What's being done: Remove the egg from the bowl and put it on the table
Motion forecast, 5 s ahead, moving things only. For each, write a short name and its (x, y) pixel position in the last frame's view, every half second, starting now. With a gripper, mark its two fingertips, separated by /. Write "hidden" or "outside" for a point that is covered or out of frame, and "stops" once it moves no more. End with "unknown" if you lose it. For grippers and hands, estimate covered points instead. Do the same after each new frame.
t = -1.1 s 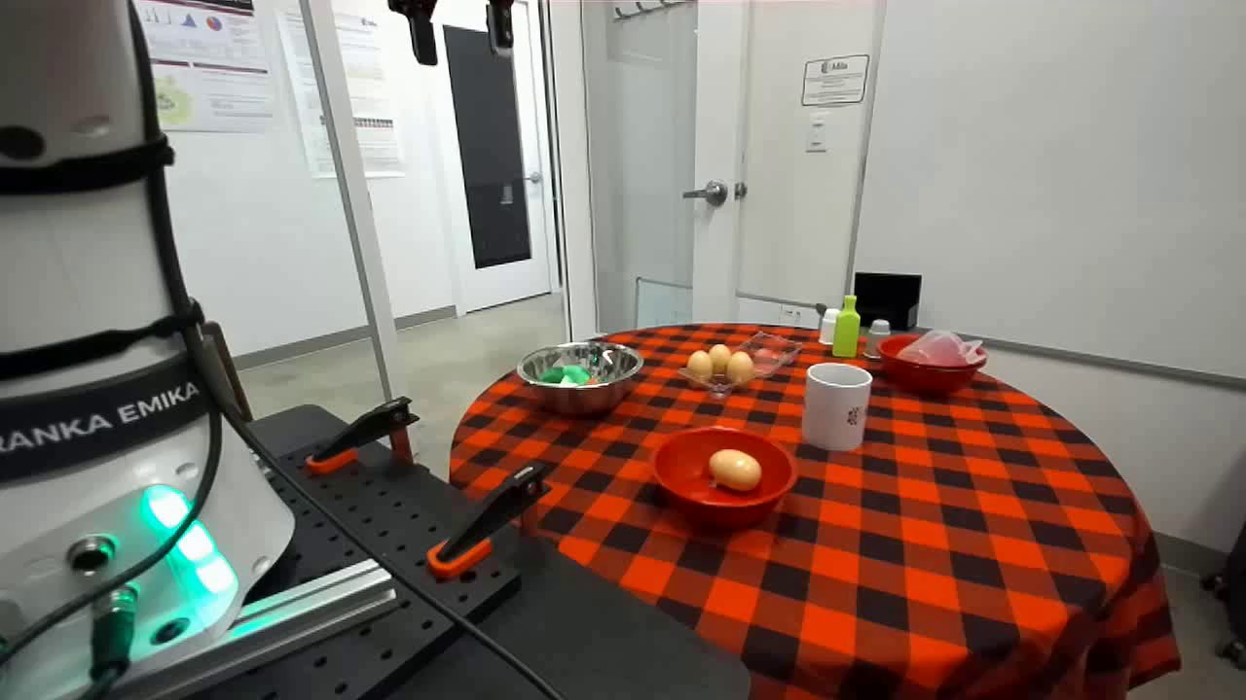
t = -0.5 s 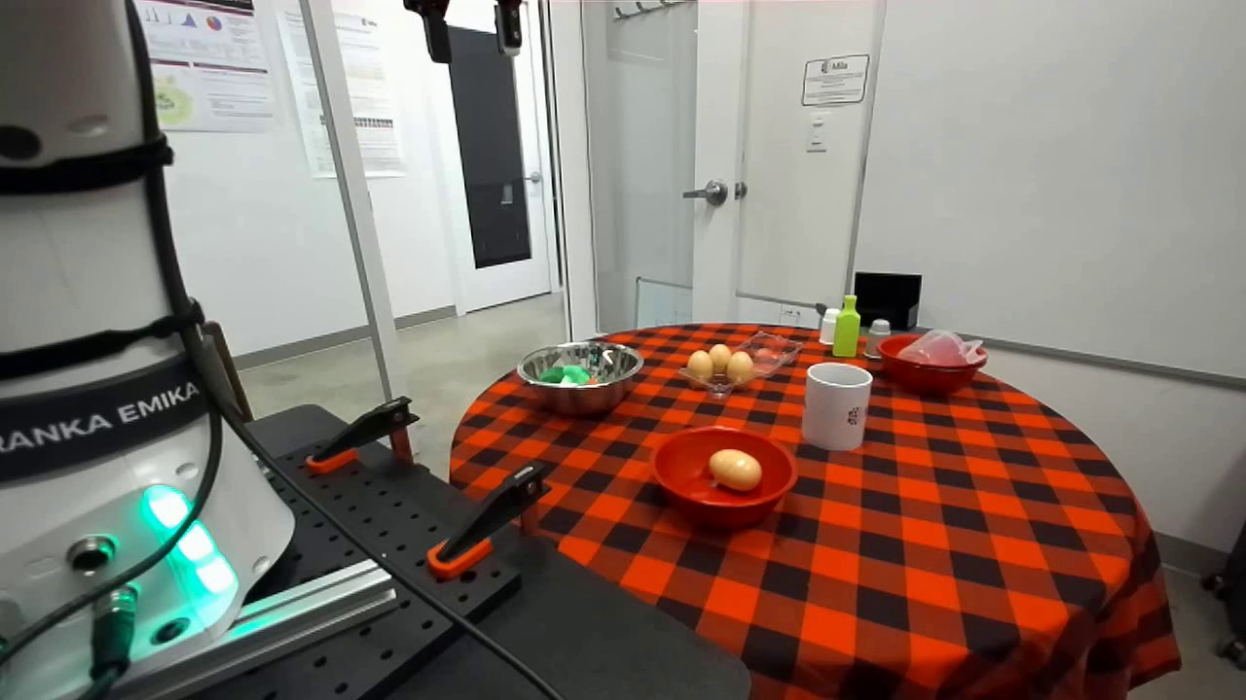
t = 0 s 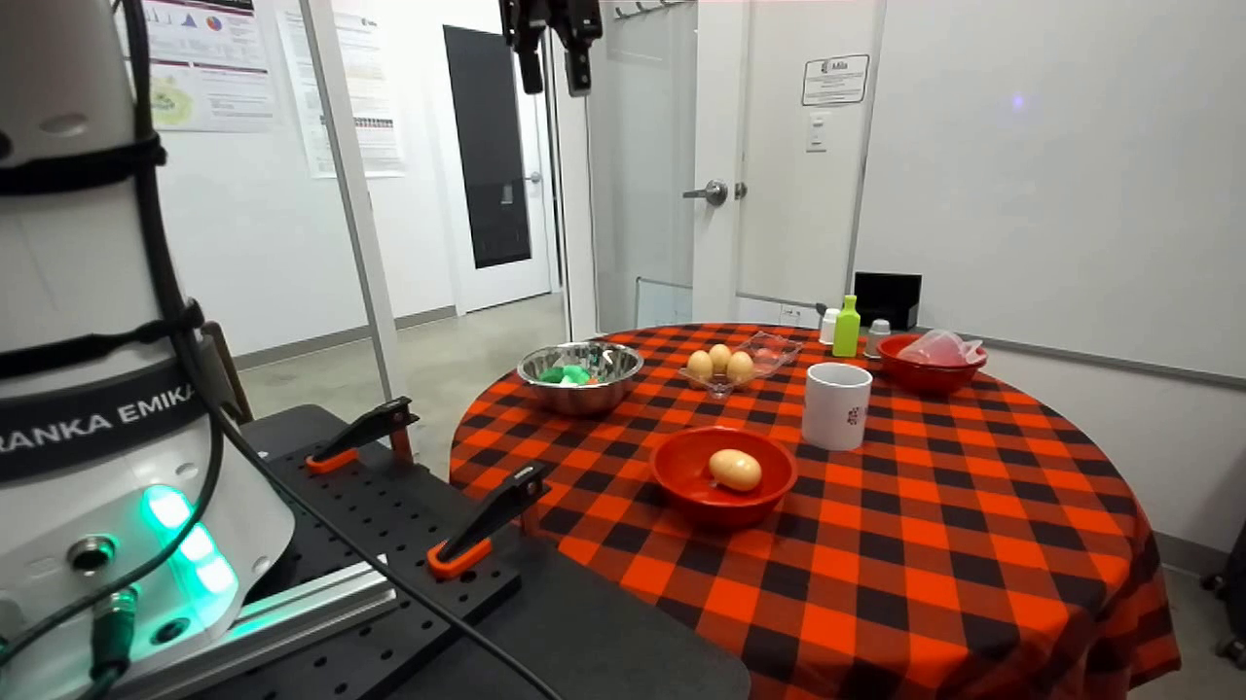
gripper: (583, 96)/(538, 95) (627, 201)/(607, 186) (629, 289)/(638, 262) (639, 334)/(672, 300) (653, 364)/(690, 327) (685, 401)/(718, 360) (706, 429)/(736, 387) (707, 468)/(738, 423) (712, 481)/(742, 436) (722, 491)/(750, 445) (723, 498)/(751, 452)

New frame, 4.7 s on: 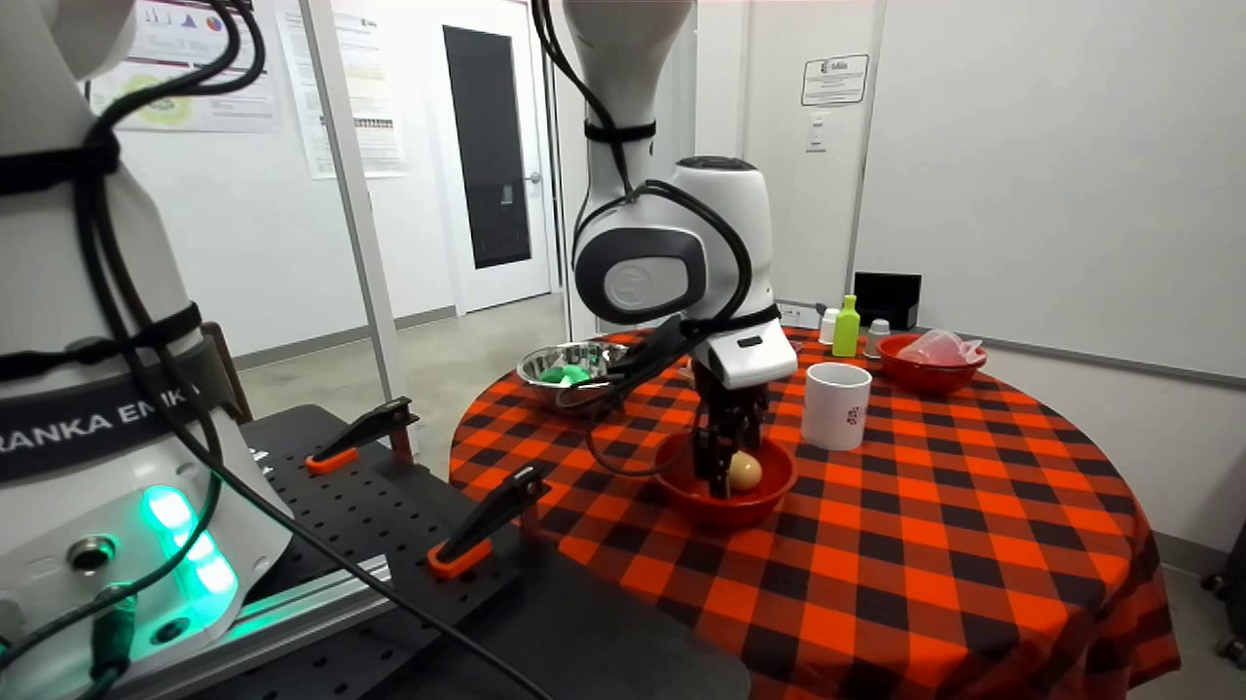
brown egg: (734, 469) (734, 469) (733, 470) (733, 453) (720, 387) (665, 318) (665, 310) (692, 322) (705, 354) (708, 383) (709, 401)
gripper: (723, 495)/(751, 449) (725, 497)/(751, 455) (729, 492)/(743, 469) (729, 486)/(743, 463) (726, 409)/(739, 386) (657, 328)/(665, 307) (665, 329)/(667, 308) (694, 337)/(692, 318) (706, 367)/(704, 348) (711, 398)/(711, 380) (711, 416)/(711, 397)

